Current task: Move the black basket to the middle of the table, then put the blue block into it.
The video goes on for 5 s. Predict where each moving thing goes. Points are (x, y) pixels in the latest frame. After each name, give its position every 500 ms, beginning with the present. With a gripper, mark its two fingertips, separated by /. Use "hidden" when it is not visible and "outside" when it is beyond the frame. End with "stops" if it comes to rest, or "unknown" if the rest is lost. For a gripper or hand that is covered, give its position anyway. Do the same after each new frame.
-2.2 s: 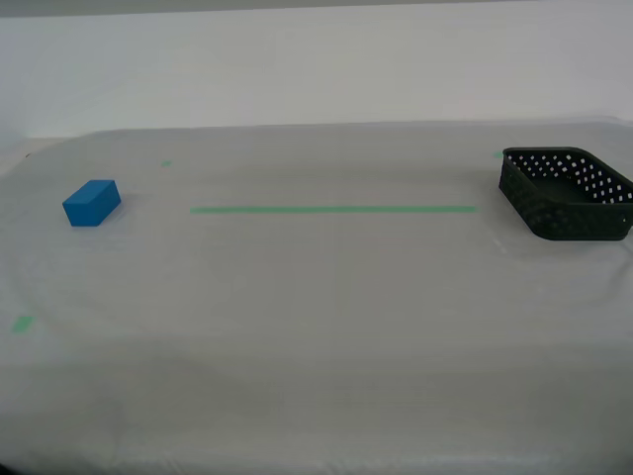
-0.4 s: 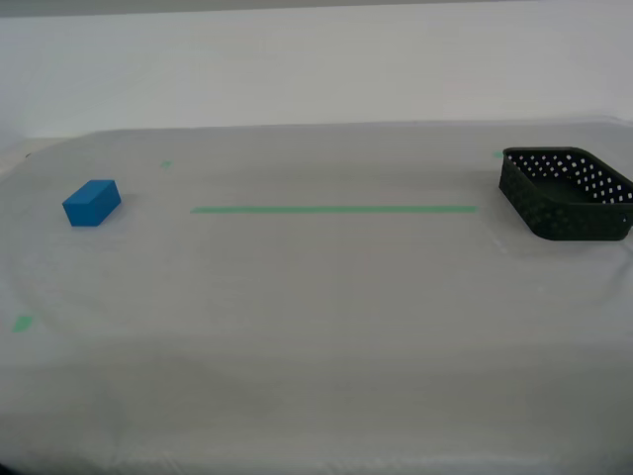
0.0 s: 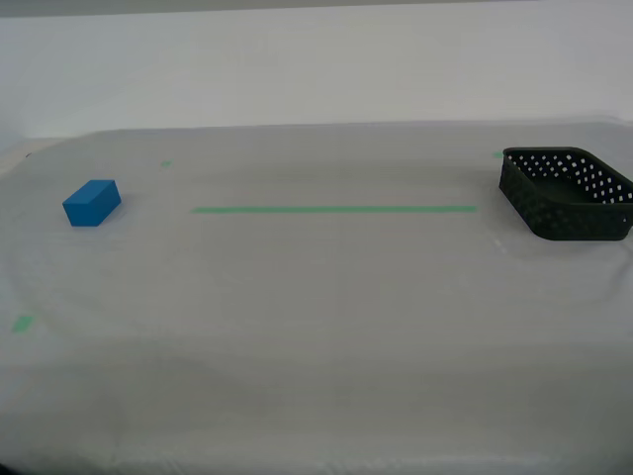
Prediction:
robot's right gripper: outside outside outside outside outside outside outside outside outside outside (626, 131)/outside

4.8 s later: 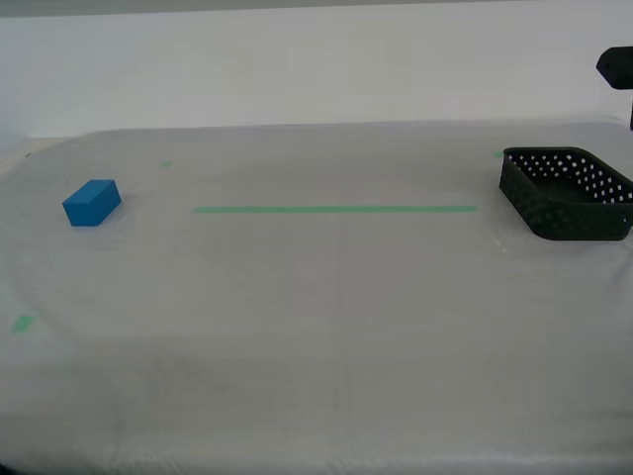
robot's right gripper: outside (615, 128)/outside (607, 117)/outside (590, 130)/outside (580, 147)/outside (568, 172)/(617, 171) (569, 171)/(612, 169) (567, 186)/(620, 184) (568, 196)/(619, 193) (579, 196)/(610, 194) (591, 195)/(597, 195)

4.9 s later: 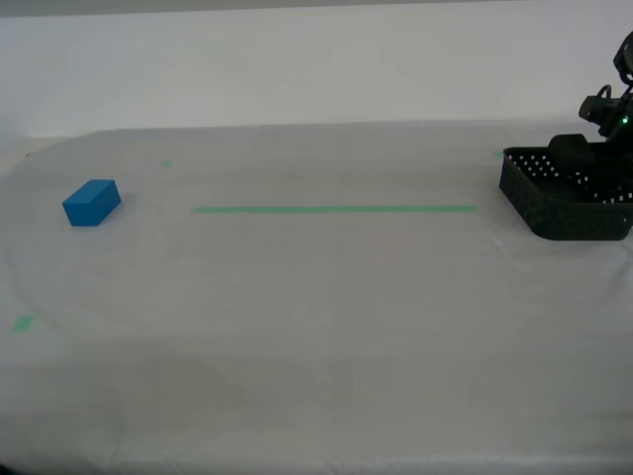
black perforated basket: (567, 193) (568, 189) (567, 175) (555, 150) (525, 137) (479, 139) (429, 143) (387, 136) (372, 99) (357, 130) (350, 153)
robot's right gripper: (589, 195)/(598, 195) (594, 194)/(594, 194) (596, 174)/(596, 174) (588, 151)/(589, 151) (554, 138)/(555, 139) (498, 141)/(498, 141) (441, 147)/(442, 147) (418, 138)/(418, 138) (404, 104)/(404, 104) (387, 135)/(387, 135) (381, 157)/(381, 157)

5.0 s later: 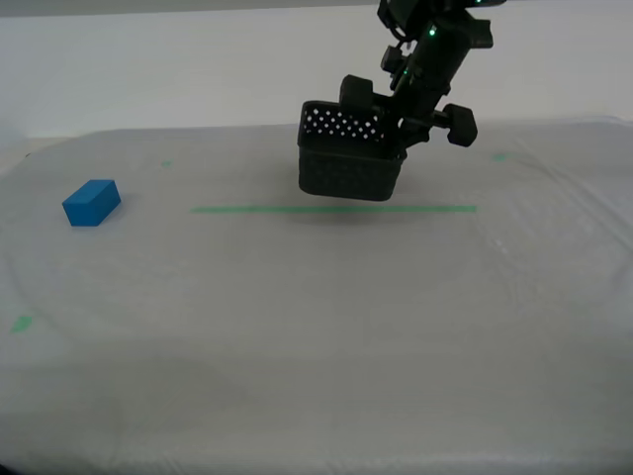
black perforated basket: (350, 151) (351, 173) (351, 190) (352, 192) (352, 193) stops
robot's right gripper: (382, 154)/(382, 154) (379, 184)/(379, 184) (383, 189)/(383, 189) (382, 189)/(383, 189) (383, 192)/(383, 192) (380, 191)/(386, 192) (366, 185)/(391, 189) (352, 156)/(401, 165) (358, 97)/(409, 106) (390, 72)/(444, 74) (438, 68)/(493, 71)

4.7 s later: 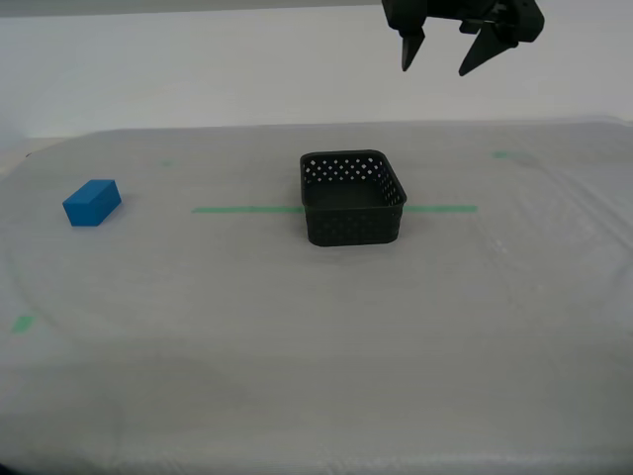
robot's right gripper: (405, 69)/(460, 72) (455, 69)/(510, 72) (512, 66)/(569, 67) (559, 67)/(617, 68) (550, 107)/(606, 109) (566, 90)/(627, 91) (581, 76)/outside stops

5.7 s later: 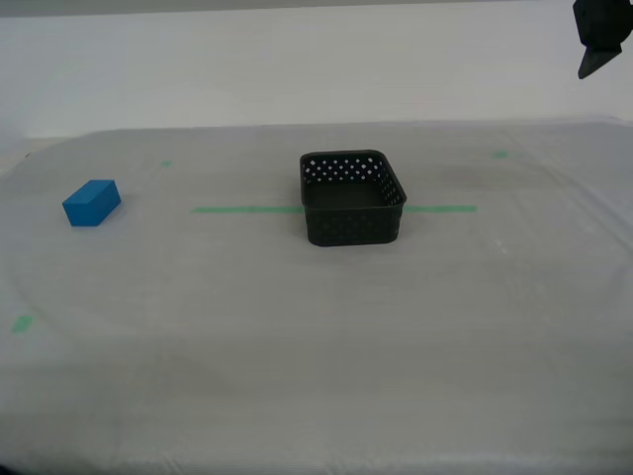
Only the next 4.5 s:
robot's left gripper: outside (22, 35)/(22, 35) (50, 93)/(52, 93) (32, 91)/(61, 94) (20, 94)/(74, 99) (44, 138)/(94, 143) (64, 174)/(110, 179) (65, 177)/(109, 181) (72, 187)/(114, 189) (70, 219)/(114, 222)

